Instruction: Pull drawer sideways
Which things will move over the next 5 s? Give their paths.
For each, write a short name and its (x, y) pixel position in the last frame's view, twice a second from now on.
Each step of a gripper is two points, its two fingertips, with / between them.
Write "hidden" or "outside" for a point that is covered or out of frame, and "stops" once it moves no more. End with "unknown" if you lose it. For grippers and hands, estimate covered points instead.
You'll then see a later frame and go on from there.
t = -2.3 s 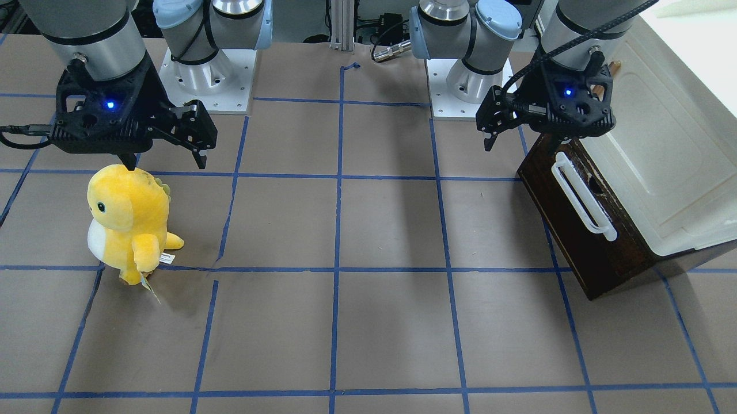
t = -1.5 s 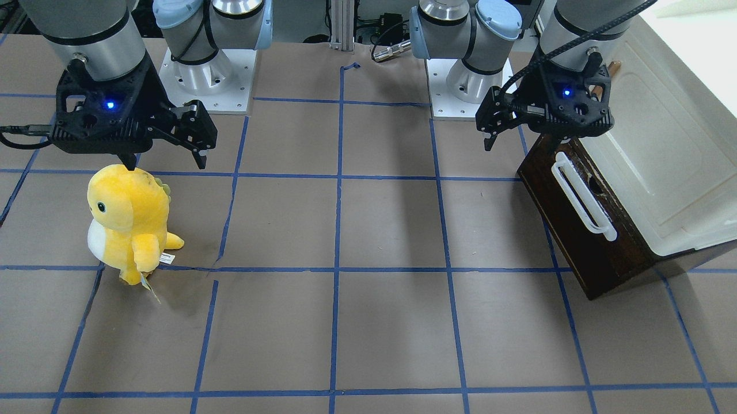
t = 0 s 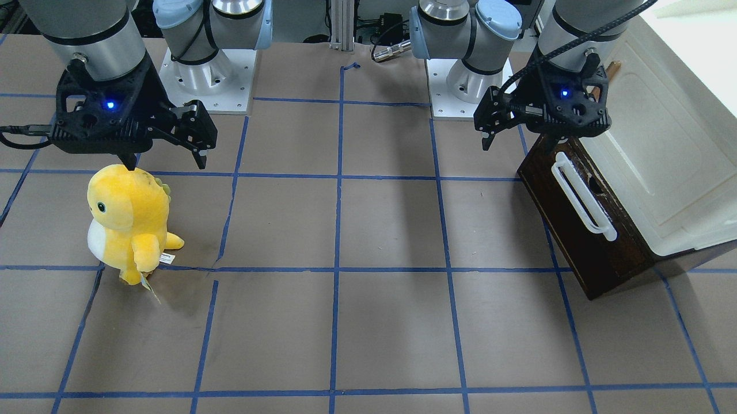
robot's left gripper: (542, 151)/(487, 148) (542, 156)/(487, 153) (550, 169)/(497, 169) (569, 179)/(518, 191) (576, 199)/(529, 218) (575, 211)/(531, 231) (589, 214)/(550, 230) (590, 213)/(553, 230) (594, 207)/(559, 228) (591, 203)/(558, 225) (588, 204)/(563, 221)

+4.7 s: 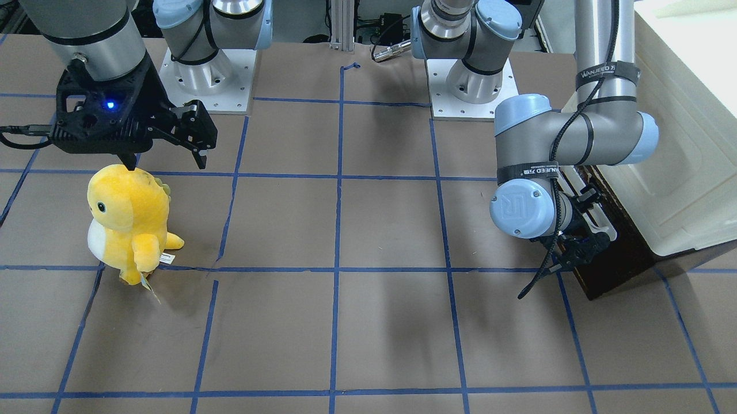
robot's left gripper: (590, 202)/(558, 224) (588, 203)/(563, 221) (588, 203)/(563, 220) (589, 201)/(567, 217) (584, 203)/(568, 215) (582, 203)/(570, 212) (581, 204)/(574, 209) (581, 205)/(574, 210) (579, 206)/(572, 211) stops

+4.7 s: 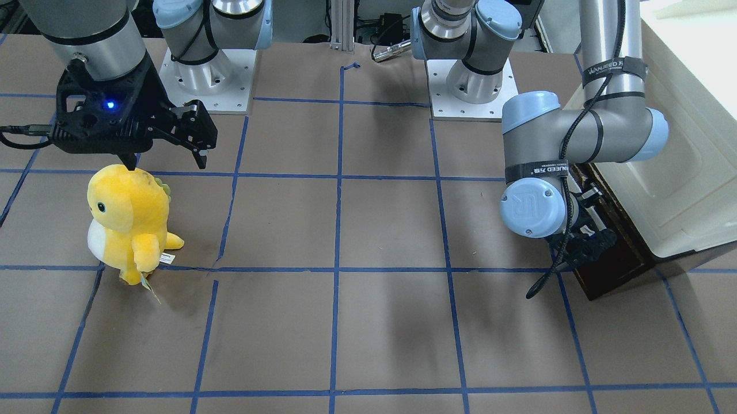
dark wooden drawer with white handle: (594, 207) (593, 208) (592, 209) (592, 210) (592, 211) (589, 211) (587, 212) (584, 213) (582, 214) stops
robot's left gripper: (579, 208)/(572, 213) (573, 211)/(566, 216) (570, 212)/(564, 217) (575, 211)/(568, 216) (573, 208)/(566, 213) (570, 206)/(563, 211) (563, 206)/(556, 211) (559, 207)/(552, 212) (553, 208)/(546, 213) (546, 209)/(540, 214) (541, 212)/(534, 217)

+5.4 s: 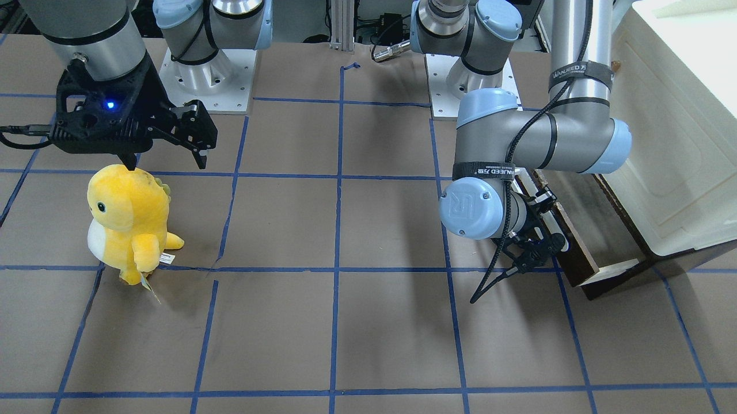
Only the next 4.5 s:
robot's left gripper: (539, 214)/(532, 219) (534, 217)/(528, 222) (530, 219)/(523, 224) (524, 222)/(517, 227) (526, 223)/(518, 228) (529, 210)/(491, 236) (513, 204)/(464, 225) (547, 184)/(489, 194) (554, 170)/(495, 174) (540, 164)/(484, 165)

